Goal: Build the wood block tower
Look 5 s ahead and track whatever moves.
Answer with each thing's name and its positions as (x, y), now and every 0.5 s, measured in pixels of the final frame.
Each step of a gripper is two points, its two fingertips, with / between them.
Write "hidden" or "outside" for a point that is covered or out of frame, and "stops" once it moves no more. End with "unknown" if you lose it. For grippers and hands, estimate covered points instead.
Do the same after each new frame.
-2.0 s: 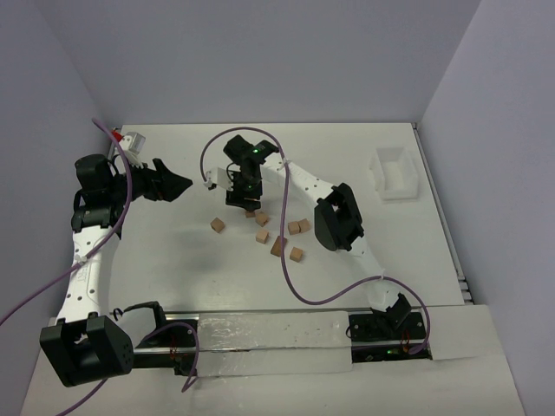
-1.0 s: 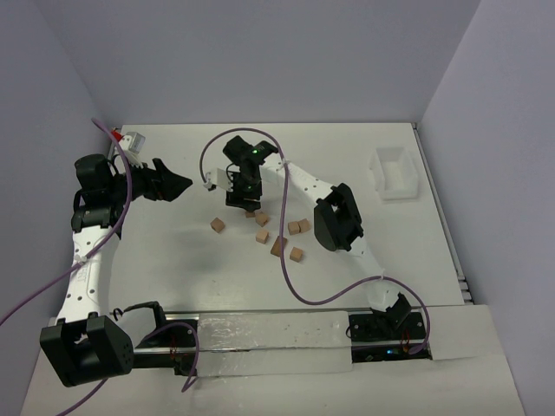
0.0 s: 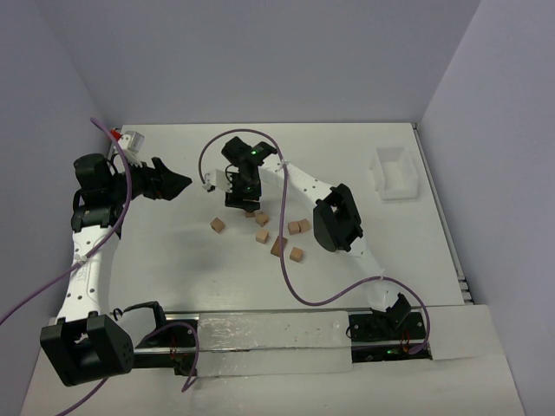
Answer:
left gripper: (192, 180)/(158, 158) (192, 180)/(158, 158) (191, 180)/(158, 157) (190, 179)/(157, 156) (209, 185)/(196, 158) (225, 190)/(221, 160) (237, 199)/(236, 168) (242, 202)/(241, 170) stops
right gripper: (253, 211)/(253, 192) (255, 212)/(254, 191) (255, 206)/(255, 184) (252, 192)/(255, 171) (271, 172)/(291, 163) (271, 180)/(297, 175) (270, 191)/(296, 186) (267, 196)/(293, 190) stops

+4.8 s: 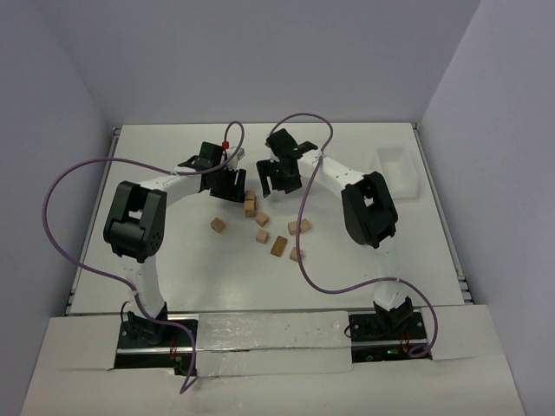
left gripper: (244, 203)/(245, 171) (242, 202)/(243, 170) (242, 202)/(242, 170) (244, 203)/(243, 171) (244, 203)/(243, 171) (243, 204)/(242, 171) (239, 204)/(237, 171) (231, 196)/(226, 164) (221, 201)/(209, 172) (213, 205)/(201, 179) (209, 204)/(197, 179)
right gripper: (265, 197)/(291, 192) (261, 200)/(288, 194) (258, 203)/(284, 197) (258, 203)/(284, 197) (258, 203)/(284, 197) (257, 204)/(283, 197) (265, 207)/(290, 197) (278, 206)/(297, 192) (293, 214)/(307, 197) (298, 218)/(326, 209) (291, 221)/(322, 218)

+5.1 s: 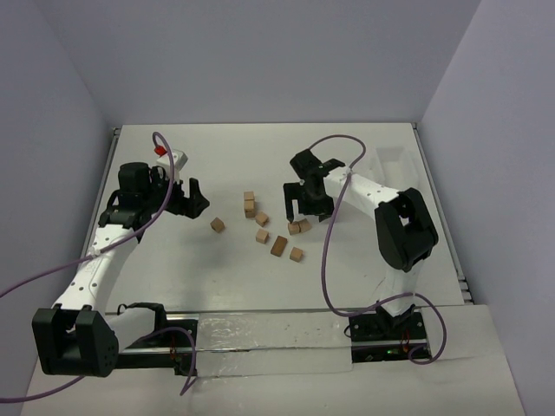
small wooden cube: (294, 228) (294, 228) (294, 228) (295, 228) (295, 229) (277, 191) hidden (250, 204) stops
left gripper: (209, 204)/(196, 179) (209, 204)/(196, 179) (208, 203)/(195, 179) (208, 203)/(195, 179) (208, 203)/(195, 179) (205, 205)/(185, 179) (194, 202)/(165, 176) (185, 198)/(151, 174) stops
right gripper: (290, 222)/(322, 219) (286, 224)/(319, 222) (285, 227)/(318, 223) (288, 228)/(313, 223) (289, 229)/(312, 223) (276, 193)/(293, 181) (264, 197)/(273, 181) (255, 206)/(257, 188) stops

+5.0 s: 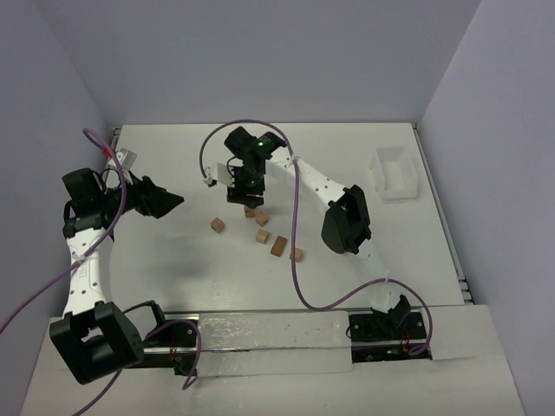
left gripper: (184, 199)/(147, 177) (184, 199)/(147, 177) (184, 199)/(147, 177) (184, 199)/(147, 177) (184, 199)/(147, 177) (184, 199)/(147, 177) (184, 199)/(147, 176) (184, 198)/(147, 176) (184, 198)/(147, 176) (183, 198)/(147, 176) (200, 216)/(184, 192)
right gripper: (254, 207)/(255, 189) (253, 205)/(254, 186) (252, 204)/(253, 185) (252, 204)/(253, 185) (252, 204)/(253, 185) (252, 204)/(253, 185) (252, 204)/(253, 185) (252, 205)/(253, 185) (252, 206)/(254, 184) (251, 201)/(254, 179) (287, 213)/(301, 197)

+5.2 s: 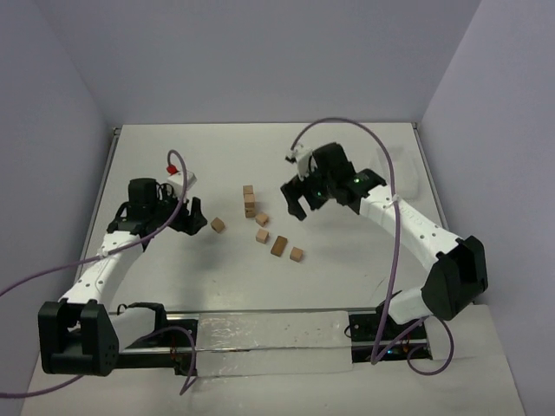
small wooden cube: (218, 225) (218, 225) (218, 225) hidden hidden (228, 250) (225, 270) (228, 278) stops
small wooden cube: (297, 255) (297, 255) (297, 255) hidden hidden (292, 253) (289, 258) (281, 268) (257, 277) hidden hidden
left gripper: (206, 223)/(199, 198) (208, 236)/(212, 207) (213, 236)/(220, 204) (217, 233)/(224, 209) (221, 241)/(227, 223) (225, 255)/(231, 240) (220, 276)/(229, 263) (222, 259)/(217, 241) (203, 224)/(183, 209) (195, 216)/(167, 200) (195, 214)/(165, 197)
right gripper: (301, 218)/(319, 205) (305, 238)/(323, 226) (302, 256)/(316, 244) (296, 260)/(308, 251) (293, 259)/(303, 250) (292, 258)/(300, 249) (289, 263)/(297, 254) (281, 273)/(287, 263) (257, 282)/(262, 272) (245, 285)/(248, 273) (241, 283)/(243, 271)

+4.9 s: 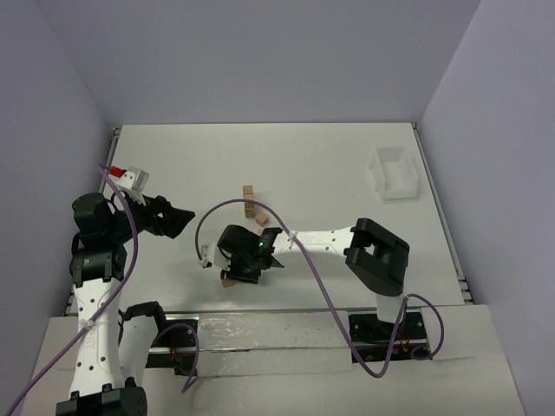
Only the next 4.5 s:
left gripper: (195, 214)/(165, 198) (195, 213)/(165, 197) (195, 213)/(164, 196) (192, 210)/(161, 192) (187, 203)/(156, 187) (181, 200)/(153, 188) (182, 205)/(155, 193) stops
right gripper: (241, 283)/(244, 271) (239, 283)/(241, 271) (241, 286)/(242, 273) (244, 276)/(254, 256) (239, 254)/(263, 242) (221, 278)/(250, 268) (222, 278)/(251, 268) (219, 274)/(249, 265) (219, 278)/(250, 270) (216, 283)/(247, 275)

